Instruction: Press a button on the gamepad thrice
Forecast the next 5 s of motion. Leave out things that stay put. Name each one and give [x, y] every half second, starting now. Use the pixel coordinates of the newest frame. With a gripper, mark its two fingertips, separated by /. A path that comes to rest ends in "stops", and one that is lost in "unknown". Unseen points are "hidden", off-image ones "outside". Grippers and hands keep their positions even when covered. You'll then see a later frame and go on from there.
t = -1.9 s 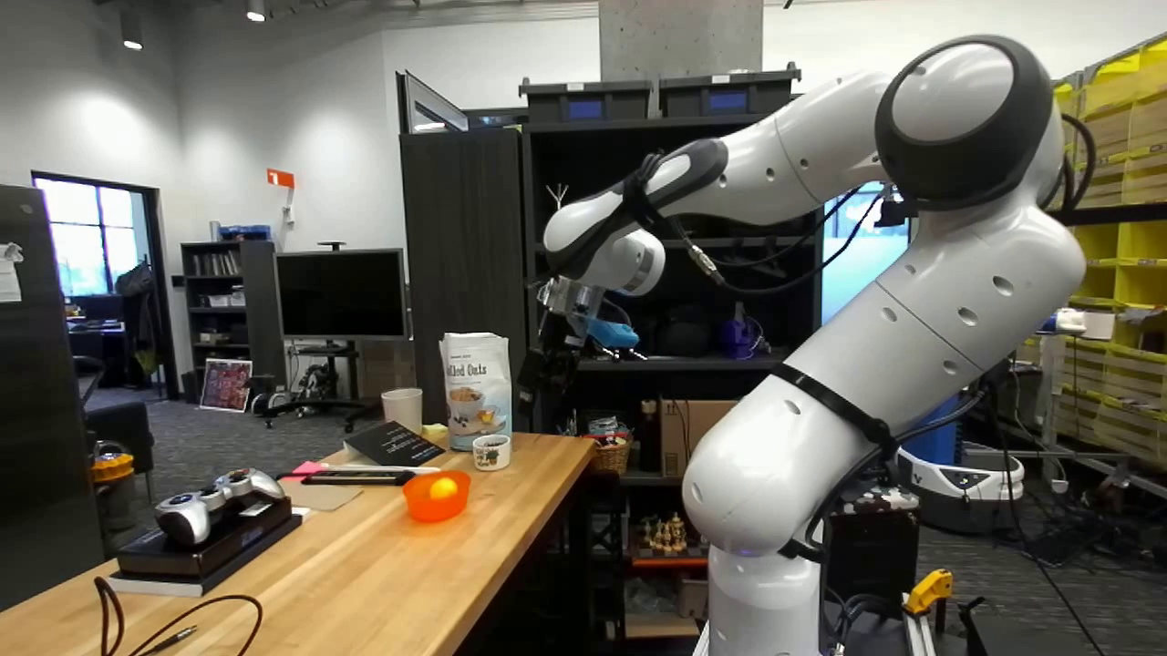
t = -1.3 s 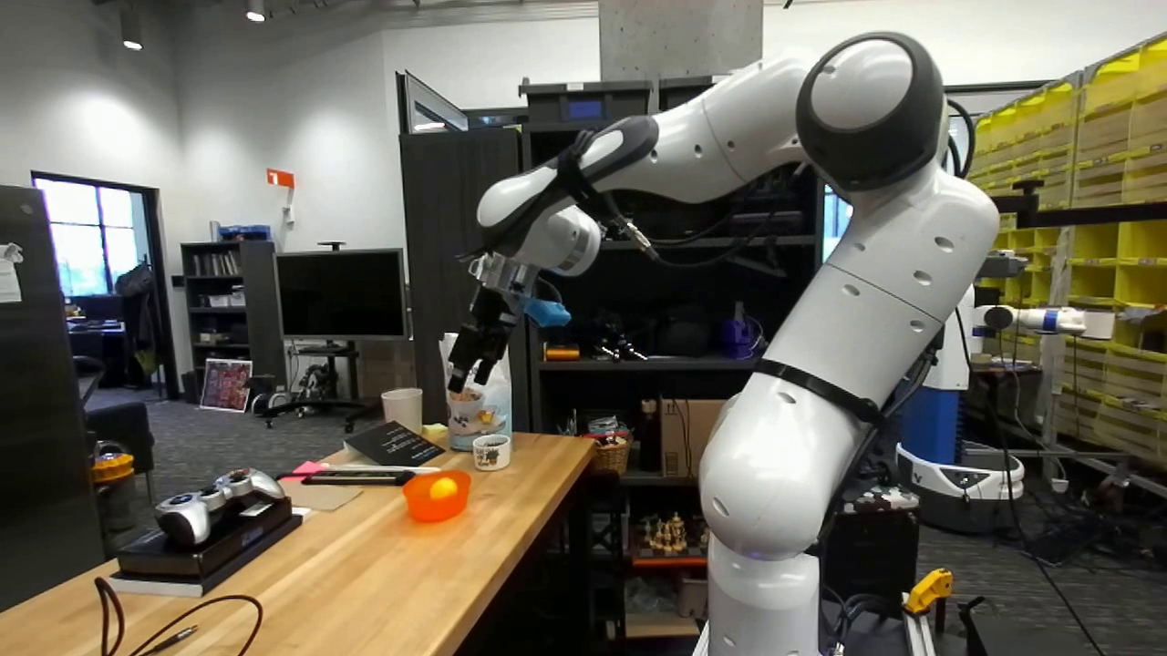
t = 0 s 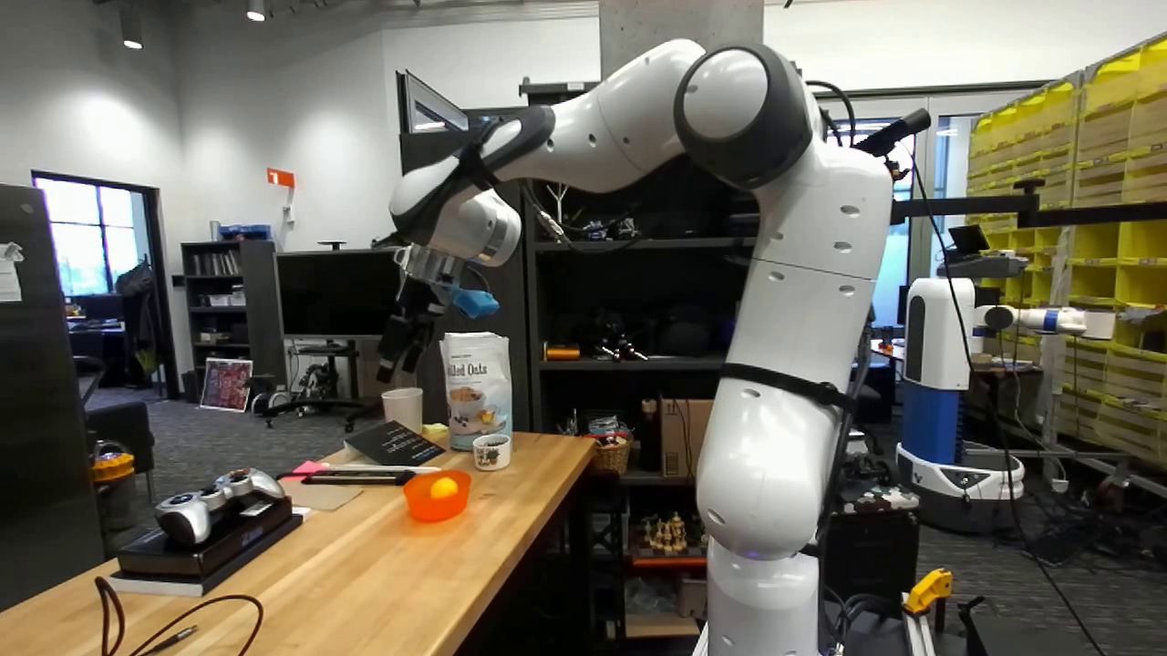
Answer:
gripper: [406, 375]/[383, 385] [376, 372]/[353, 385] [343, 374]/[318, 388] [309, 372]/[283, 387] [286, 379]/[264, 392] [261, 390]/[255, 394] [261, 406]/[261, 406] [259, 416]/[259, 416] [254, 428]/[254, 428] [245, 435]/[245, 435] [245, 445]/[245, 446]

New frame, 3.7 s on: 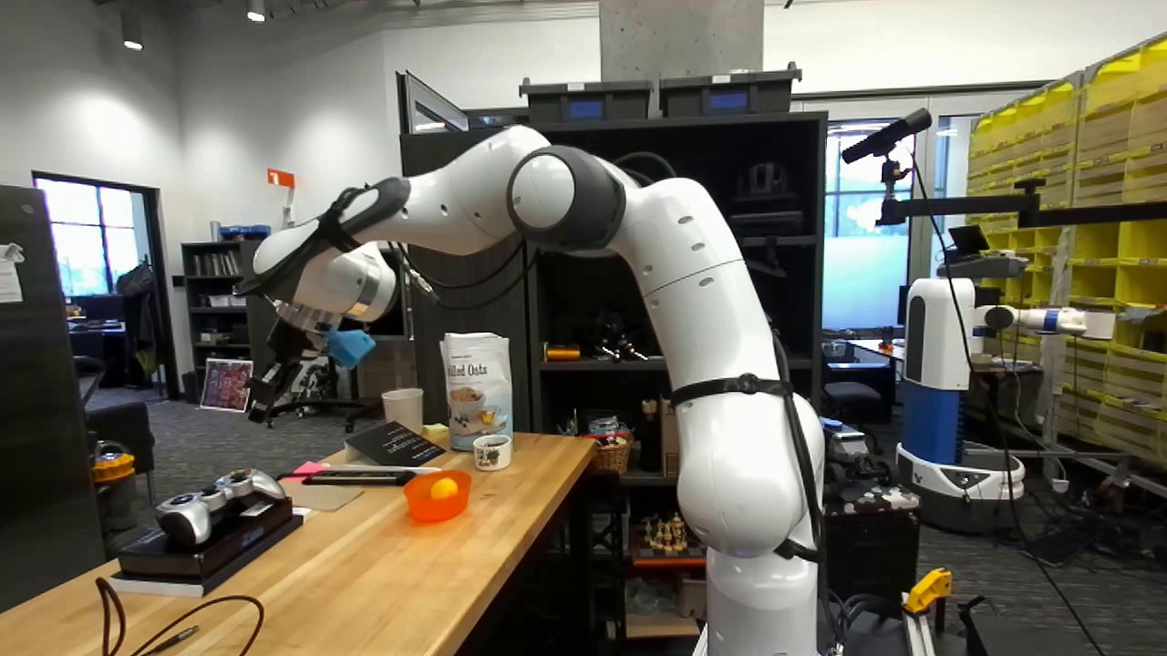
gripper: [256, 421]/[256, 421] [249, 432]/[249, 432] [246, 439]/[245, 440] [242, 450]/[242, 450] [242, 454]/[242, 454] [243, 459]/[243, 460] [242, 465]/[242, 465] stops

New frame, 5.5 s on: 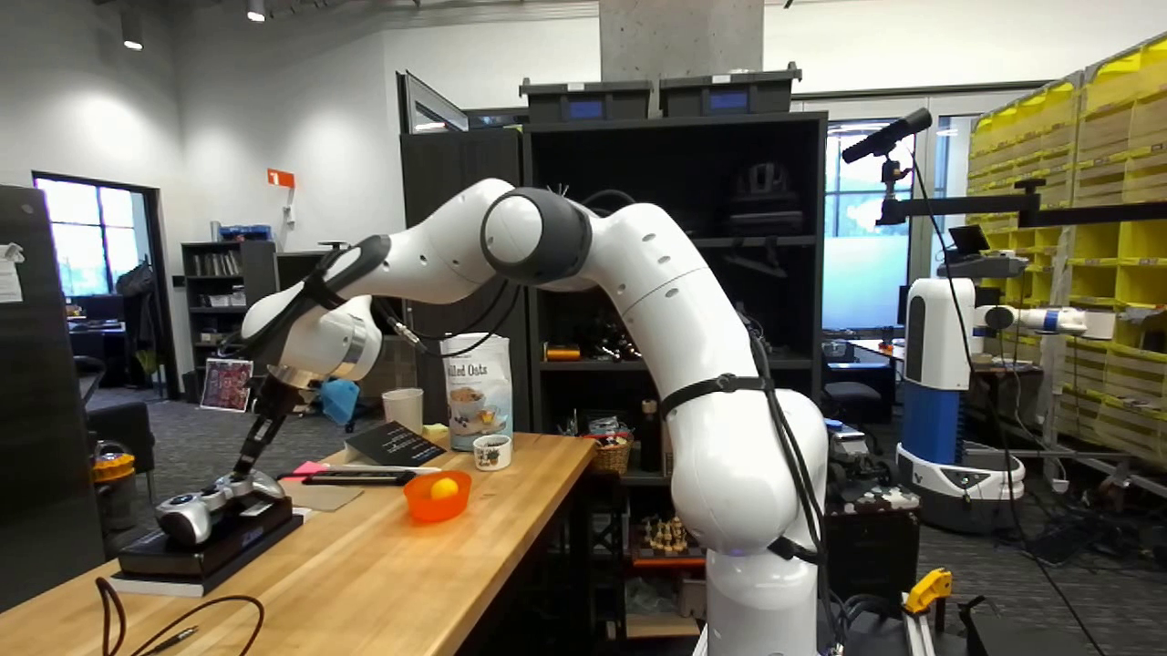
gripper: [242, 471]/[242, 471] [241, 471]/[241, 471] [218, 466]/[218, 466] [206, 457]/[206, 458] [212, 454]/[212, 454] [223, 457]/[223, 457] [229, 462]/[229, 463] [230, 467]/[230, 467] [233, 471]/[233, 471] [228, 470]/[228, 470] [210, 468]/[210, 468]

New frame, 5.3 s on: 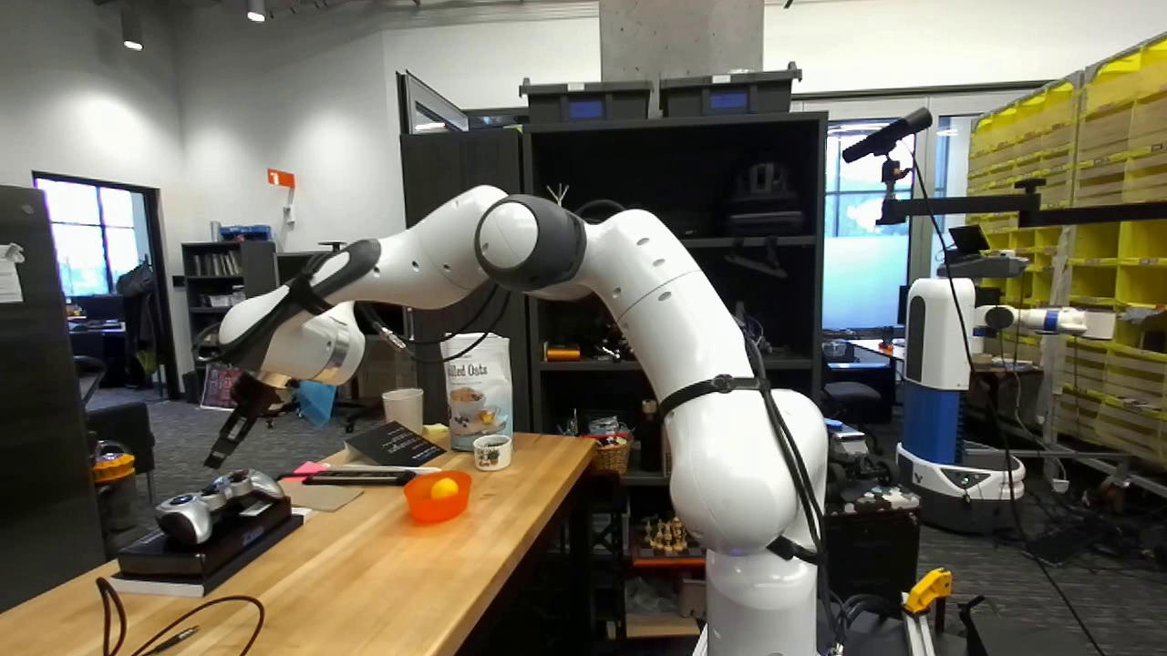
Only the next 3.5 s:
gripper: [212, 464]/[212, 464] [217, 464]/[217, 465] [222, 474]/[222, 474] [221, 473]/[221, 474] [212, 446]/[212, 446] [263, 403]/[263, 403] [350, 377]/[350, 377] [388, 374]/[385, 376]

